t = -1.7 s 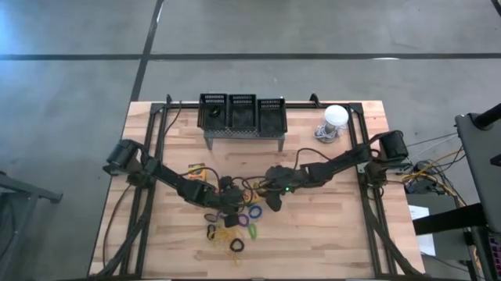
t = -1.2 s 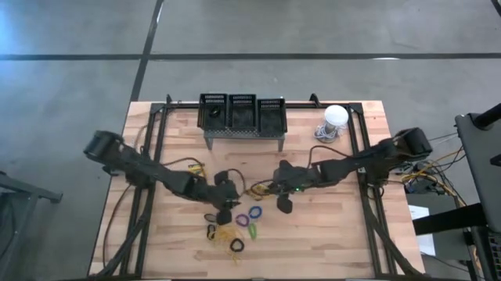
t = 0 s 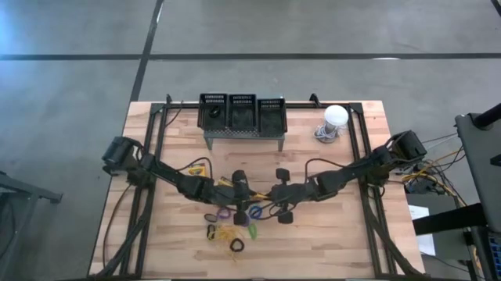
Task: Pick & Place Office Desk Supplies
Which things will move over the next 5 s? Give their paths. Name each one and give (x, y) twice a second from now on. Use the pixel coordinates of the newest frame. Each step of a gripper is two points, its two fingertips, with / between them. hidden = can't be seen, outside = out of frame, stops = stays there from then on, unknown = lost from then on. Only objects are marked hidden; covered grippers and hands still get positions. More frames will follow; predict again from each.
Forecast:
yellow crayon box: (257, 196) (253, 160) (249, 123) (246, 96) (246, 101) (246, 104) (246, 104) (245, 104) (245, 105) (244, 107) (243, 108)
robot's left gripper: (260, 196)/(260, 201) (255, 190)/(255, 192) (250, 107)/(250, 108) (244, 95)/(245, 96) (244, 97)/(246, 99) (243, 98)/(245, 103) (243, 94)/(247, 100) (242, 91)/(248, 101) (247, 94)/(251, 104) (241, 98)/(247, 112) (239, 126)/(243, 136)
robot's right gripper: (264, 198)/(264, 197) (272, 204)/(272, 197) (276, 200)/(277, 194) stops

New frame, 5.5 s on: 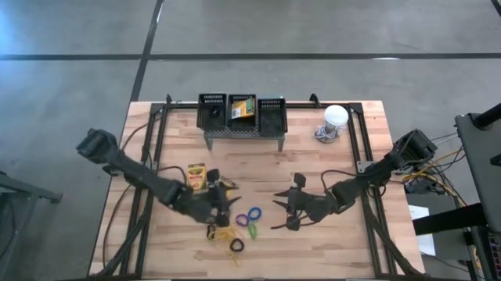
blue hair tie: (254, 213) (254, 213) (254, 214) (257, 209) (266, 199) (269, 201) stops
robot's left gripper: (240, 187)/(241, 196) (233, 199)/(234, 206) (235, 201)/(236, 209) (235, 202)/(236, 210) (237, 203)/(237, 211) (257, 210)/(256, 219) (272, 197)/(272, 212) (263, 206)/(261, 221) (271, 206)/(270, 220) (270, 196)/(270, 204) (267, 201)/(267, 202)
robot's right gripper: (273, 201)/(274, 196) (261, 221)/(259, 210) (256, 221)/(254, 214) (257, 211)/(257, 210) (269, 203)/(269, 202) (273, 205)/(273, 204) stops

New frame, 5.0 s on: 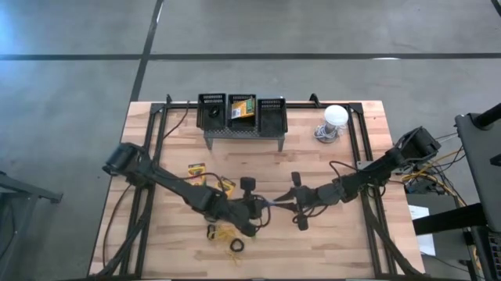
blue hair tie: (270, 203) (241, 165) hidden hidden (213, 117) stops
robot's left gripper: (267, 201)/(267, 202) (231, 141)/(232, 143) (206, 106)/(208, 108) (208, 103)/(214, 109) (226, 151)/(229, 159) (220, 197)/(222, 204) (215, 196)/(217, 202) (206, 190)/(209, 194) (205, 189)/(208, 193) (205, 189)/(208, 193) (216, 191)/(218, 196)
robot's right gripper: (273, 204)/(273, 201) (274, 205)/(273, 197) (274, 205)/(274, 198) (274, 205)/(274, 198) (274, 205)/(273, 199) (261, 209)/(261, 202) (244, 223)/(244, 213) (217, 226)/(217, 216) (214, 220)/(214, 216) (224, 217)/(224, 217) (253, 159)/(253, 159)

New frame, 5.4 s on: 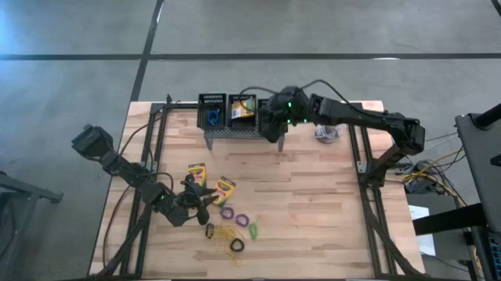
yellow crayon box: (222, 191) (222, 191) (222, 191) (222, 191) (222, 191) (222, 191) (223, 190) (226, 191) (226, 192) (234, 197) (244, 204)
robot's left gripper: (217, 191)/(219, 196) (217, 191)/(219, 196) (217, 191)/(219, 196) (217, 191)/(219, 196) (216, 191)/(219, 196) (215, 202)/(217, 208) (215, 196)/(217, 200) (216, 195)/(218, 200) (219, 191)/(221, 196) (224, 193)/(226, 198) (225, 197)/(226, 204)
robot's right gripper: (260, 120)/(260, 120) (265, 120)/(267, 117) (268, 116)/(273, 110) (255, 146)/(258, 135) (248, 198)/(248, 187) (237, 193)/(238, 185) (226, 188)/(229, 180) (229, 193)/(231, 186) (229, 195)/(229, 188) (229, 194)/(229, 191) (247, 201)/(247, 199)

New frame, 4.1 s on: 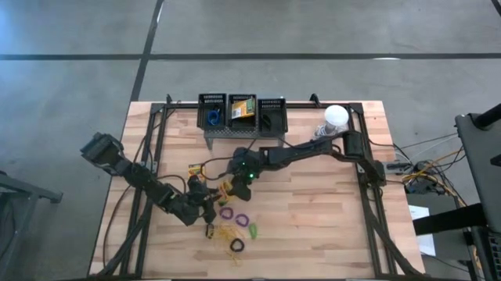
yellow crayon box: (226, 192) (236, 199) (246, 205) (253, 202) (254, 200) (255, 198) (255, 143) (246, 92) (245, 97) (246, 105) (248, 106)
robot's left gripper: (219, 190)/(222, 195) (225, 196)/(227, 202) (227, 195)/(229, 201) (253, 195)/(253, 206) (257, 195)/(257, 204) (255, 198)/(255, 200) (251, 152)/(253, 154) (242, 94)/(244, 95) (243, 95)/(245, 97) (244, 98)/(245, 99) (249, 101)/(252, 105)
robot's right gripper: (228, 196)/(229, 188) (230, 194)/(230, 192) (253, 203)/(253, 202) (261, 202)/(261, 200) (260, 201)/(261, 199) (269, 201)/(270, 194) (286, 189)/(290, 182) stops

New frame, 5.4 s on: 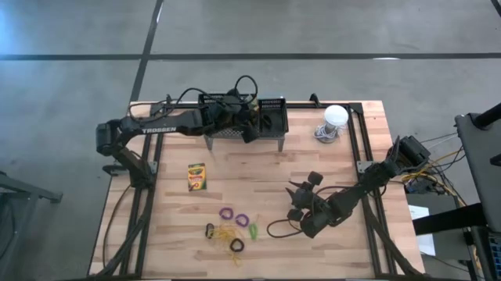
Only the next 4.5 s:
yellow crayon box: (197, 176) (197, 176) (197, 176) (197, 176) (197, 176) (198, 176) (201, 176) (204, 176) (236, 189) (236, 189)
robot's left gripper: (255, 105)/(259, 114) (248, 112)/(249, 112) (248, 116)/(248, 116) (244, 116)/(244, 116) (241, 113)/(241, 113) (252, 141)/(252, 141) (207, 189)/(207, 189) (191, 177)/(191, 177) (229, 196)/(229, 196) (223, 192)/(223, 192)
robot's right gripper: (286, 188)/(289, 183) (286, 187)/(289, 183) (286, 187)/(289, 183) (287, 187)/(289, 183) (287, 187)/(289, 183) (287, 187)/(289, 183) (269, 205)/(270, 199) (256, 215)/(256, 207) (256, 213)/(256, 206) (248, 191)/(250, 180)

